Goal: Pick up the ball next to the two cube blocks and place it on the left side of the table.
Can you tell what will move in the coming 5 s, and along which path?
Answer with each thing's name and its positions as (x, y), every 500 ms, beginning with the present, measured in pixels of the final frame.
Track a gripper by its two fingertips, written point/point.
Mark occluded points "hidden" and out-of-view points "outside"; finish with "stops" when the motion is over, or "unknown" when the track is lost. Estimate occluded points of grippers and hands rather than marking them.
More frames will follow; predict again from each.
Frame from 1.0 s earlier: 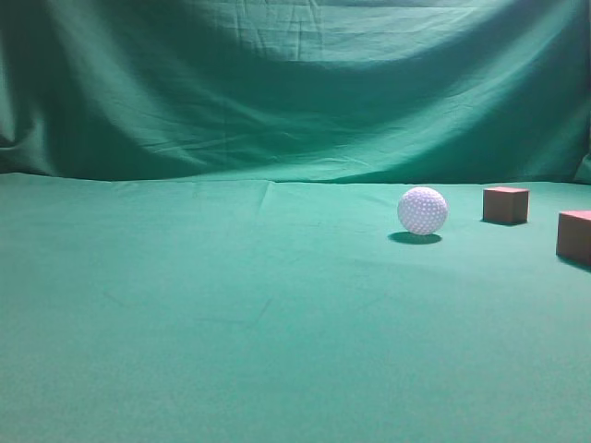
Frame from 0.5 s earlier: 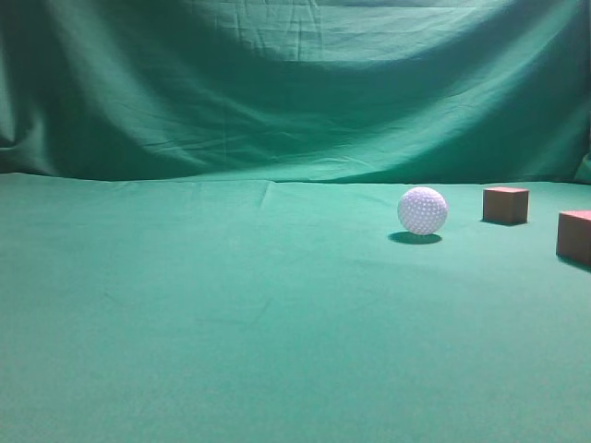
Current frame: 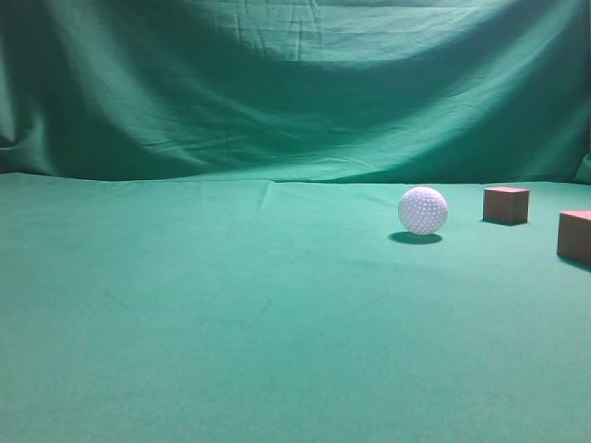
white golf ball: (422, 210) (422, 210) (422, 210) (422, 210) (422, 210) (421, 210) (339, 125) (125, 42) (30, 176) (29, 199) (28, 200)
robot's right gripper: outside outside outside (526, 40)/(526, 40) (394, 170)/(453, 169) (377, 213)/(425, 210) (345, 171)/(374, 172) (63, 35)/(98, 46) outside/(27, 175) outside/(35, 173) outside

